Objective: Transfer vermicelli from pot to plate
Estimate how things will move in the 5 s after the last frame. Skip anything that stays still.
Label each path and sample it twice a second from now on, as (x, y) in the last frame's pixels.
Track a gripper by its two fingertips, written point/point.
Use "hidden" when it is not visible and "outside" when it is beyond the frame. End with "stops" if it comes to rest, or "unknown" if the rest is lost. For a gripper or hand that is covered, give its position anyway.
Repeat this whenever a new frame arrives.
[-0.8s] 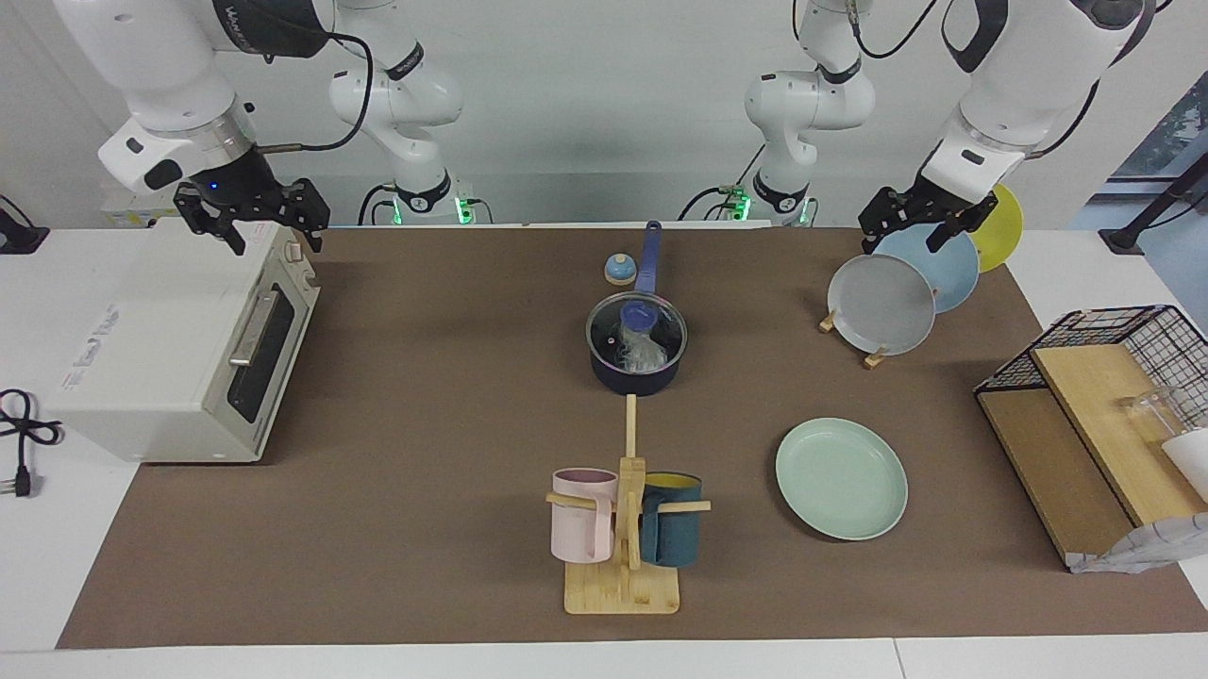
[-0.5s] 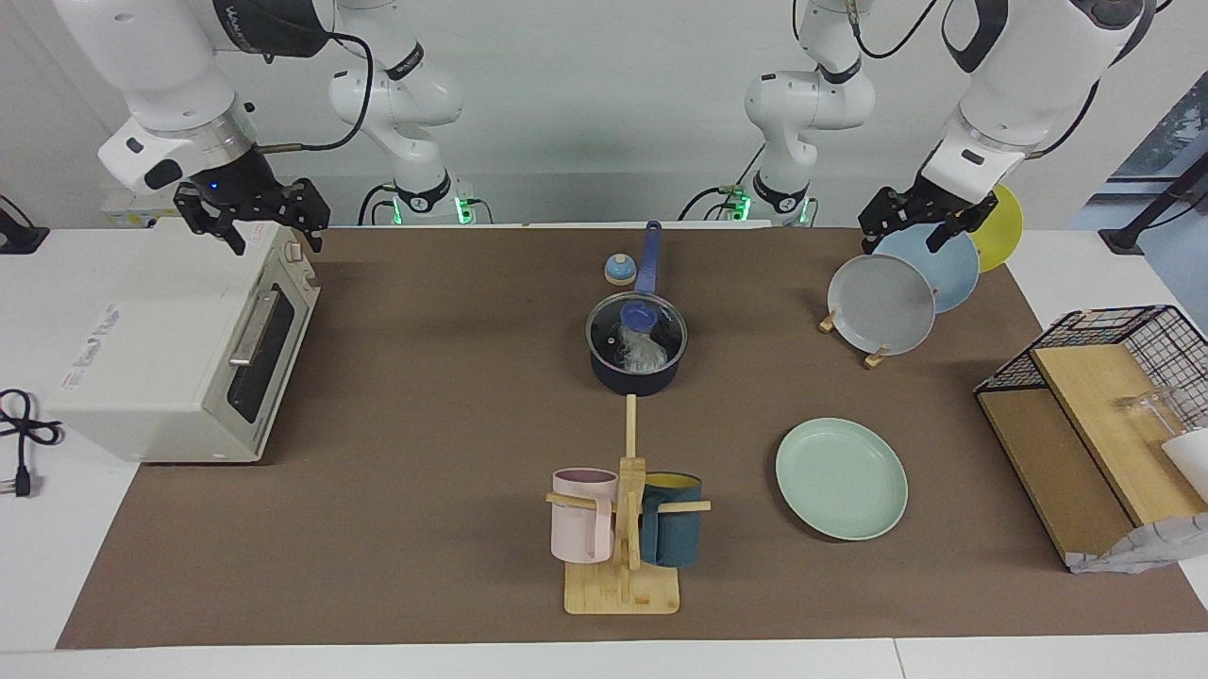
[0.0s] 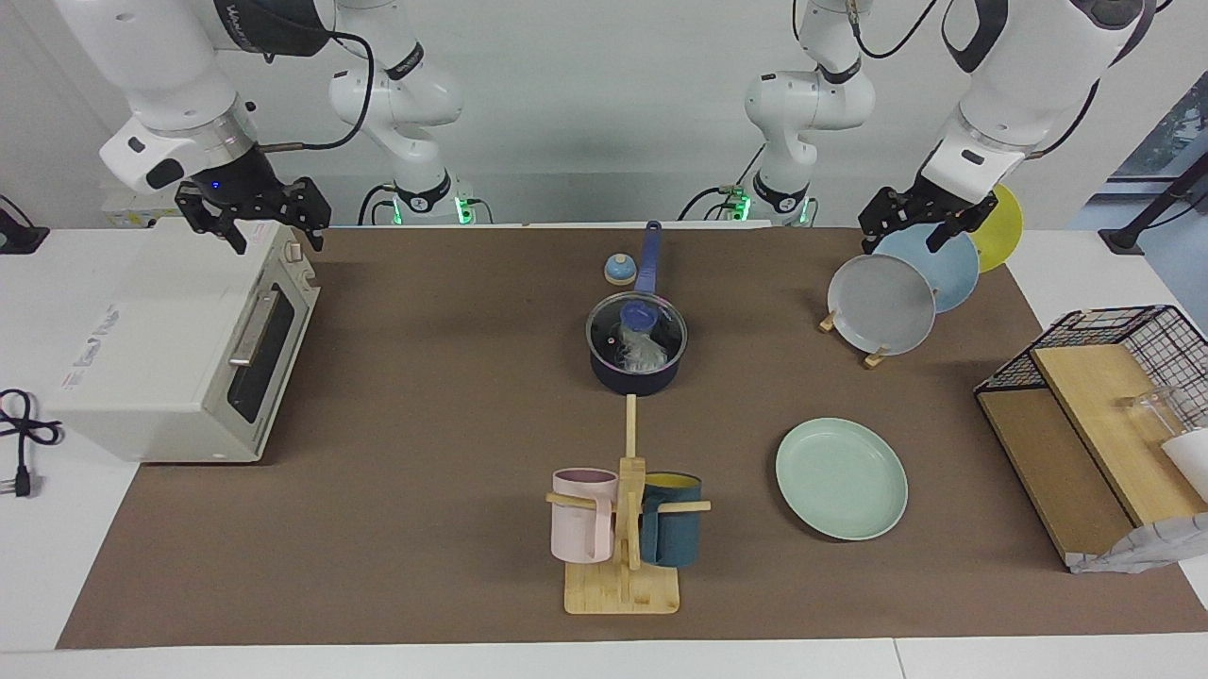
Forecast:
glass lid with blue knob: (636, 332) (636, 332) (636, 332) (636, 332) (636, 332) (636, 332) (638, 331) (598, 345) (491, 379) (409, 398) (408, 394)
robot's left gripper: (872, 250)/(932, 247) (872, 250)/(932, 247) (872, 250)/(932, 247) (872, 250)/(932, 247) (872, 250)/(932, 247) (872, 250)/(932, 247) (872, 250)/(932, 247) (871, 250)/(931, 247) (811, 262)/(873, 263) (651, 313)/(707, 316) (613, 341)/(663, 344)
robot's right gripper: (246, 250)/(317, 247) (304, 251)/(374, 243) (483, 261)/(547, 260) (612, 294)/(669, 294) (617, 314)/(669, 313) (618, 318)/(664, 317) (622, 318)/(657, 317) (607, 314)/(645, 312) (449, 366)/(490, 359) (378, 392)/(417, 383) (383, 382)/(421, 374)

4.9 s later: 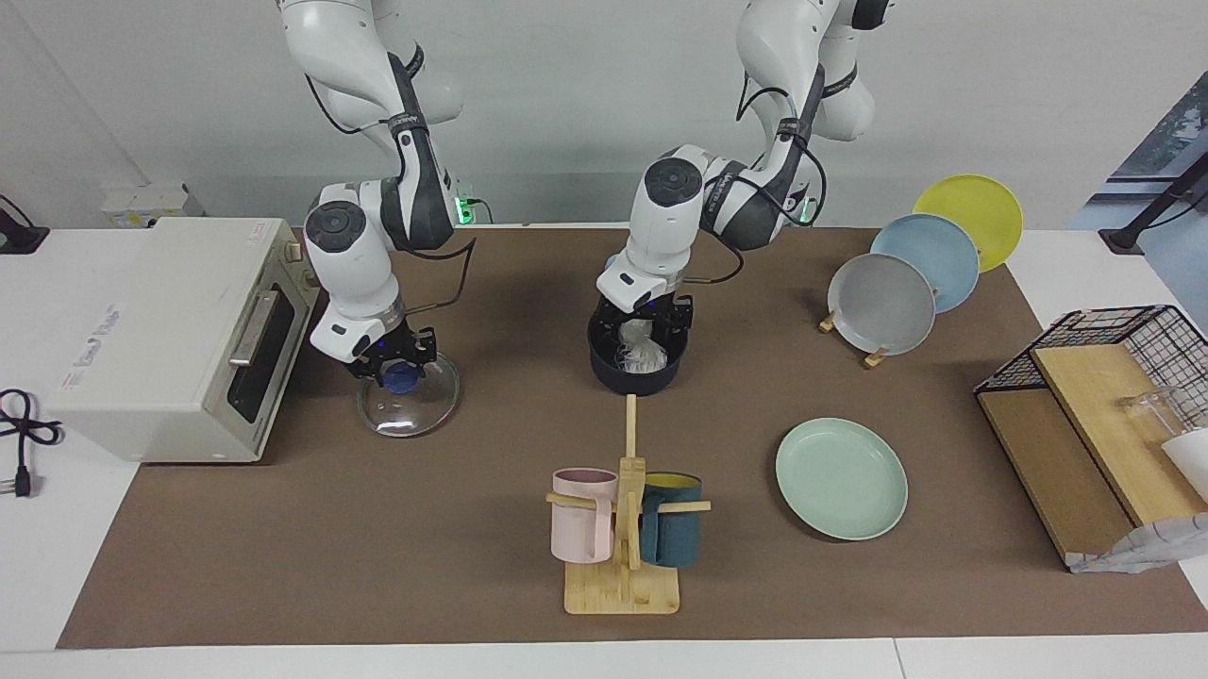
white vermicelli bundle: (642, 345) (642, 349) (643, 351) (672, 336) (752, 363) (849, 421) (838, 460) stops
robot's left gripper: (614, 338)/(664, 341) (611, 355)/(659, 357) (627, 360)/(646, 361) (659, 316)/(669, 317) (785, 345)/(797, 345) (855, 422)/(866, 422) (839, 453)/(850, 454) (830, 446)/(874, 451) (857, 386)/(918, 390) (876, 292)/(941, 293) (870, 266)/(932, 265)
robot's right gripper: (384, 384)/(421, 375) (358, 366)/(414, 355) (283, 288)/(352, 281) (272, 267)/(342, 261) (268, 267)/(338, 262) (255, 265)/(325, 261) (243, 265)/(314, 262) stops

